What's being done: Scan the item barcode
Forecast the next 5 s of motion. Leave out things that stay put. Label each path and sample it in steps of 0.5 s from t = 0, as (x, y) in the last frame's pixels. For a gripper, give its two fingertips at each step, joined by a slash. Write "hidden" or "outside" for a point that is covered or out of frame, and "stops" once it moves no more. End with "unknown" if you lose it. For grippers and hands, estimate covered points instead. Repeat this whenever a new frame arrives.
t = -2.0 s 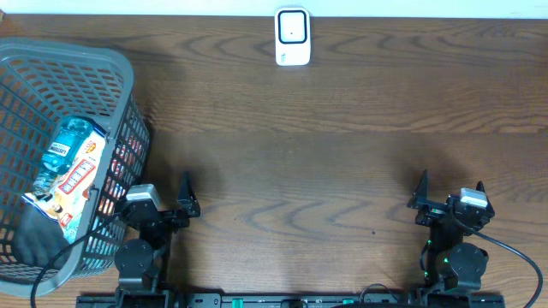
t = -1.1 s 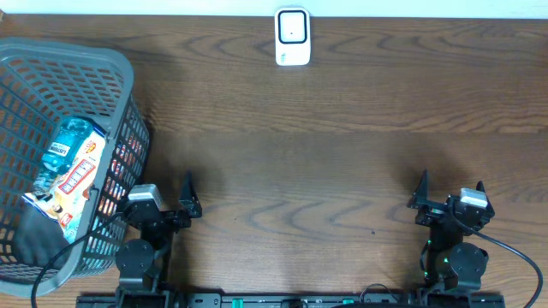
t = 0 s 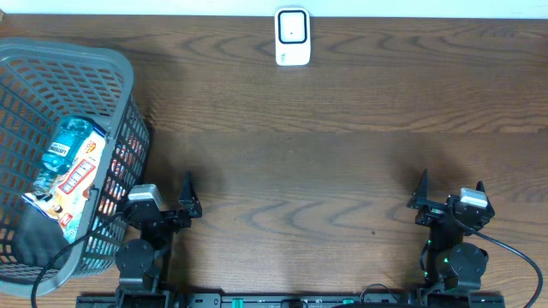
robot's left gripper: (143, 178)/(186, 174) (143, 178)/(186, 173) (156, 167)/(200, 172) (128, 118)/(185, 129) outside/(40, 79) outside outside/(40, 167) (45, 240)/(71, 198) (61, 245)/(78, 203) (54, 254)/(73, 213) (82, 247)/(88, 232)

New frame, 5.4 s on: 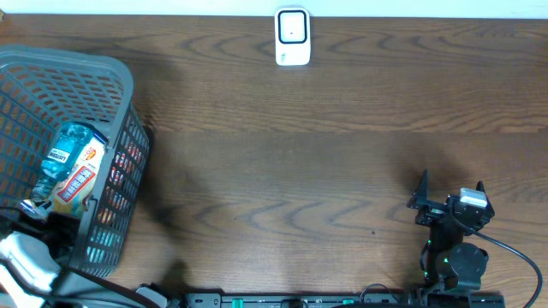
teal wipes packet: (84, 229) (127, 168) (182, 101) (258, 102) (283, 126) (308, 150) stops
robot's left gripper: (81, 234)/(82, 231) outside (136, 67)/(138, 65) (288, 97)/(290, 96) (305, 143)/(308, 142) (298, 143)/(316, 137) (293, 143)/(325, 131) (236, 58)/(276, 59) (52, 166)/(83, 121) (55, 226)/(60, 178) (76, 233)/(72, 192)

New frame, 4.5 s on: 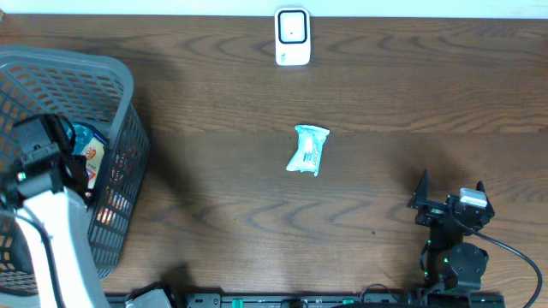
red candy bar: (121, 167) (121, 167) hidden hidden hidden hidden (95, 138) (165, 139) (234, 140) (289, 141) (289, 145)
robot's left gripper: (55, 226)/(60, 178) (76, 233)/(72, 192) (97, 224)/(89, 184) (101, 216)/(97, 196) (100, 208)/(100, 206) (61, 180)/(60, 177) (36, 172)/(36, 169) (131, 130)/(131, 128) (251, 107)/(253, 106) (266, 134)/(267, 133) (263, 142)/(266, 138)

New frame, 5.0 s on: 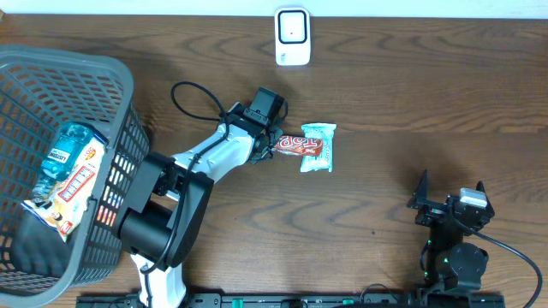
red candy bar: (289, 145) (280, 147) stops
robot's left gripper: (263, 142)/(266, 138) (247, 146)/(256, 137) (241, 147)/(265, 126) (175, 102)/(214, 76) (57, 186)/(81, 135) (45, 231)/(54, 179) (78, 226)/(98, 187) (93, 229)/(114, 192) (104, 222)/(115, 202) (76, 200)/(85, 181) (77, 135)/(81, 114)

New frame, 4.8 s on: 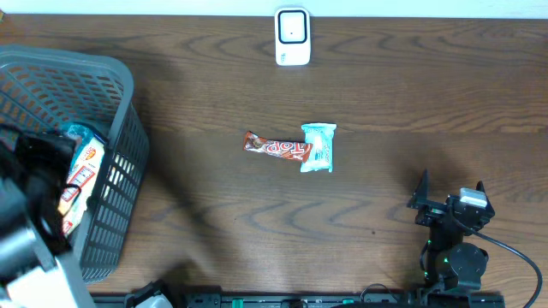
red candy bar: (277, 147) (277, 147) (277, 147) (276, 149) (272, 154) stops
small orange packet: hidden hidden (250, 122) (257, 128) (266, 130) (280, 132) stops
robot's left gripper: (51, 154)/(56, 131) (148, 105)/(157, 87) (229, 119)/(240, 105) (245, 134)/(255, 120) (254, 132)/(266, 118) (264, 141)/(287, 113) (241, 84)/(278, 61) (54, 138)/(75, 88) (49, 209)/(30, 163) (94, 203)/(73, 173) (96, 198)/(83, 179)

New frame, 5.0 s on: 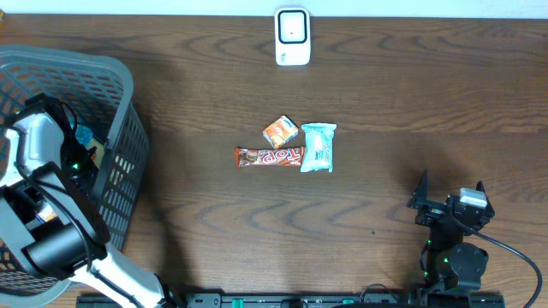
cream and orange snack bag: (73, 186) (74, 179) (77, 172) (87, 169) (87, 169) (86, 167) (69, 166) (59, 148) (100, 112) (223, 89) (308, 98)
robot's left gripper: (98, 201)/(82, 178) (90, 193)/(89, 192) (54, 168)/(53, 167) (54, 200)/(28, 155) (104, 180)/(85, 146) (116, 161)/(112, 152) (109, 165)/(108, 163) (52, 158)/(50, 155) (108, 116)/(107, 112) (252, 92)/(253, 89) (342, 113)/(344, 113)

